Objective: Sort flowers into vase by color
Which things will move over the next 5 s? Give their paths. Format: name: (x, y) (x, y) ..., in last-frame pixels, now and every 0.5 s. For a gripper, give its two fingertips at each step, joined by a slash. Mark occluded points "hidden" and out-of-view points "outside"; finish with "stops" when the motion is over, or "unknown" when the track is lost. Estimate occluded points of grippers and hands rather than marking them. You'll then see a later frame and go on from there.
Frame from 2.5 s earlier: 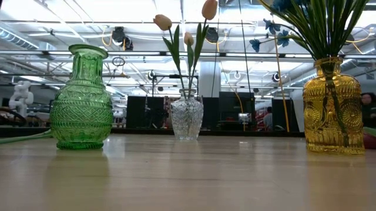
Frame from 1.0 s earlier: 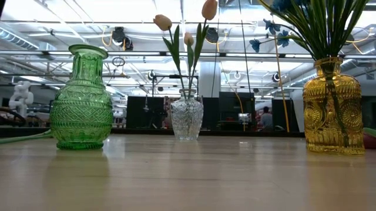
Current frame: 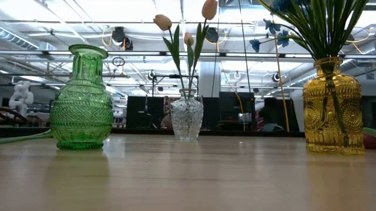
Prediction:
blue flower bunch with long green leaves: (320, 34) (320, 34) (321, 34) (322, 35) (324, 35) (329, 34) (332, 34) (333, 33) (335, 32) (336, 31) (339, 30)
robot's left gripper: outside (273, 5)/outside (288, 40)/(333, 12) (294, 51)/(337, 27) (304, 48)/(345, 20) (313, 36)/(350, 10) (315, 34)/(335, 21) (323, 19)/(327, 16) (324, 18)/(327, 15) (328, 13)/(331, 10) outside

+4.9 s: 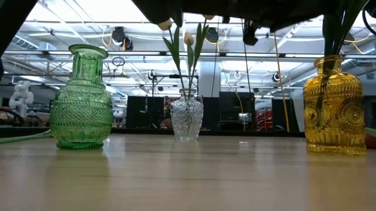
blue flower sprig: hidden hidden (324, 12) (326, 13) (328, 15) (330, 16) (331, 16) (331, 16) (330, 17) (329, 17) (326, 18)
yellow glass vase: (334, 108) (341, 105) (339, 105) (337, 106) (334, 106) (328, 106) (327, 106) (326, 106) (324, 106) (322, 106) (320, 107)
blue flower bunch with long green leaves: (338, 30) (344, 26) (344, 25) (344, 24) (341, 23) (337, 23) (337, 23) (334, 23) (333, 24) stops
robot's left gripper: (332, 5)/(336, 2) outside outside outside outside outside outside outside outside outside outside
robot's right gripper: outside outside outside outside outside outside outside (320, 0)/(320, 1) outside outside/(317, 0) (317, 1)/(317, 2)

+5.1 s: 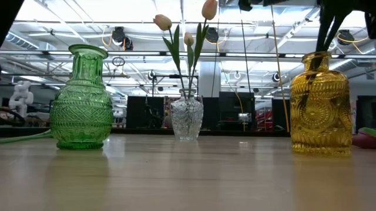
blue flower sprig: (325, 19) (323, 22) (320, 25) (321, 27) (324, 28) (324, 28) (325, 28) (325, 28) (328, 30) (330, 32) (332, 33)
yellow glass vase: (320, 107) (328, 107) (328, 108) (332, 108) stops
blue flower bunch with long green leaves: (331, 26) (333, 28) (328, 29) (328, 30) (325, 30) (321, 30) stops
robot's left gripper: outside (316, 5)/(327, 1) (300, 9)/(317, 4) (296, 18)/(311, 15) (293, 22)/(307, 20) outside outside (259, 11)/(274, 2) (294, 56)/(320, 50) (292, 85)/(317, 85) (292, 87)/(315, 87)
robot's right gripper: (317, 2)/(317, 3) (317, 2)/(317, 3) (313, 8)/(313, 8) (317, 1)/(316, 15) outside/(326, 2) outside/(331, 9) outside/(360, 36) outside/(353, 14) (350, 1)/(348, 4) (342, 13)/(342, 13) (338, 27)/(338, 27)

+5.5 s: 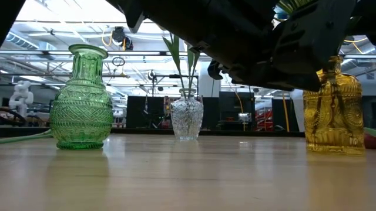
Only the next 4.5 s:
red tulip: (369, 139) (369, 139) (369, 139) (369, 139) (369, 139) (369, 139) (369, 139) (368, 141) (368, 117) (367, 86)
robot's left gripper: (292, 85)/(316, 86) (294, 73)/(319, 74) outside outside outside outside outside outside outside outside
robot's right gripper: (346, 19)/(335, 34) outside/(340, 35) outside outside outside outside outside outside outside outside

